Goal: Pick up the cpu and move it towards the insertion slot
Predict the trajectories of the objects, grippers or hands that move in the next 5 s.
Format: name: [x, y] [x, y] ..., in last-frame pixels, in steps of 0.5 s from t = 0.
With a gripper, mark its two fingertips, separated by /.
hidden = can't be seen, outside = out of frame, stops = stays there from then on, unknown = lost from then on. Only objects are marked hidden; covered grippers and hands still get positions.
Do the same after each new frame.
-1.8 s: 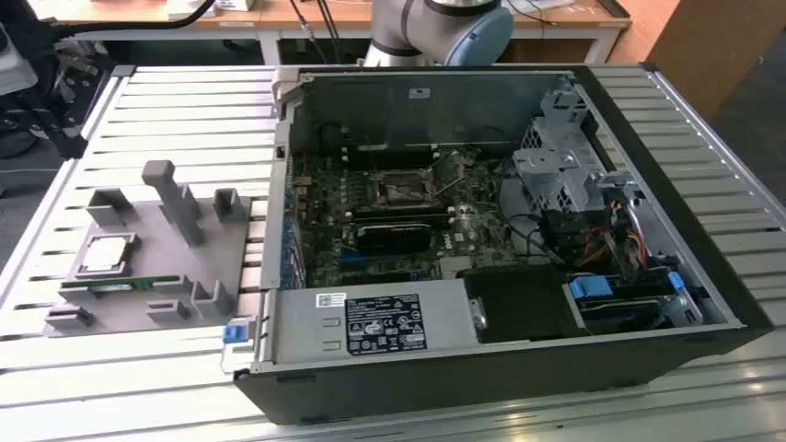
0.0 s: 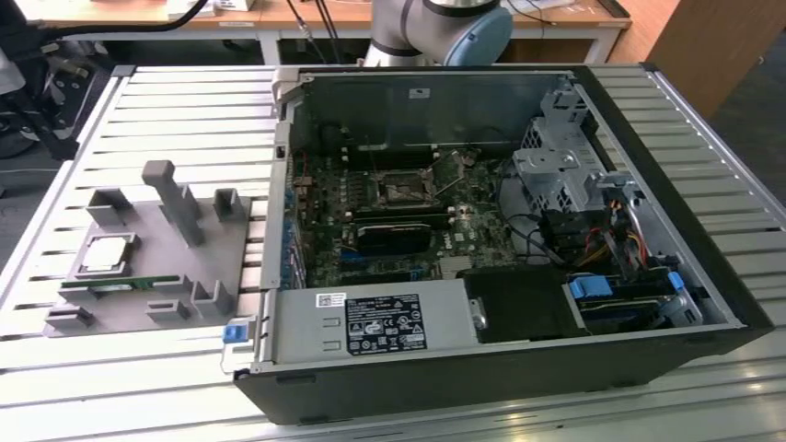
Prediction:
black two-finger gripper: [5, 158]/[70, 157] [3, 160]/[67, 159] [1, 161]/[65, 160] [0, 164]/[63, 163] [0, 167]/[61, 166] [0, 169]/[61, 168] [1, 173]/[63, 172] [4, 177]/[67, 176] [11, 182]/[74, 181] [18, 187]/[81, 185] [25, 192]/[88, 190]

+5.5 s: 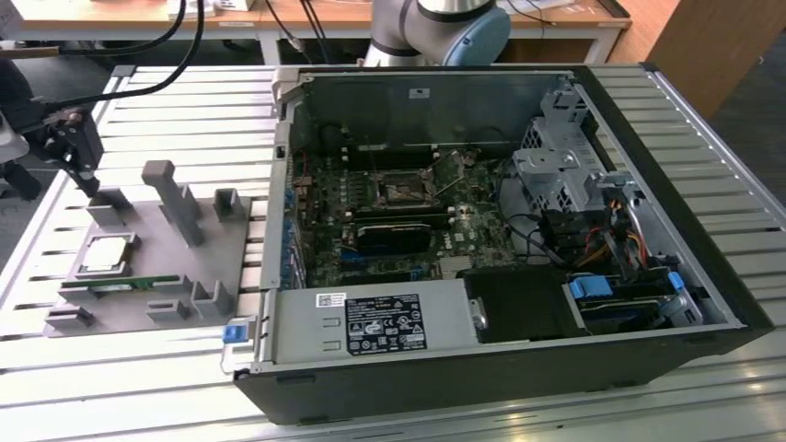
black two-finger gripper: [32, 196]/[95, 194] [33, 201]/[97, 199] [34, 206]/[99, 204] [36, 211]/[101, 209] [40, 215]/[104, 213] [43, 219]/[106, 216] [45, 223]/[108, 219] [48, 226]/[110, 222] [52, 230]/[112, 226] [55, 233]/[115, 230] [58, 237]/[118, 233]

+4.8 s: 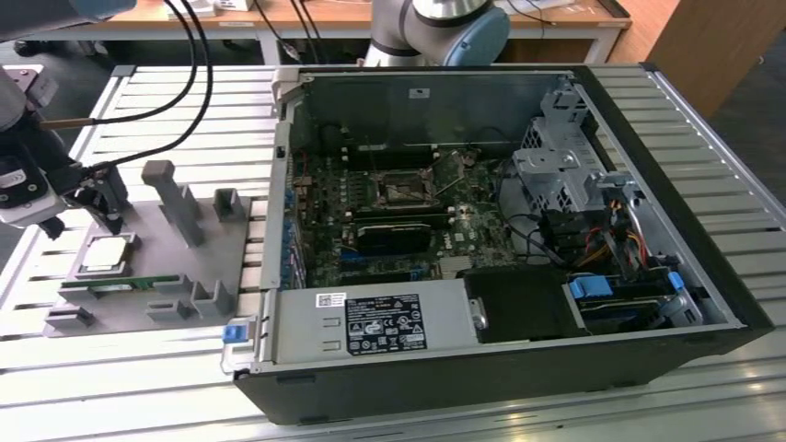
black two-finger gripper: [57, 236]/[117, 232] [59, 239]/[119, 235] [62, 242]/[121, 239] [64, 245]/[123, 242] [67, 248]/[126, 245] [69, 252]/[128, 249] [71, 253]/[129, 251] [72, 255]/[129, 253] [74, 257]/[130, 254] stops

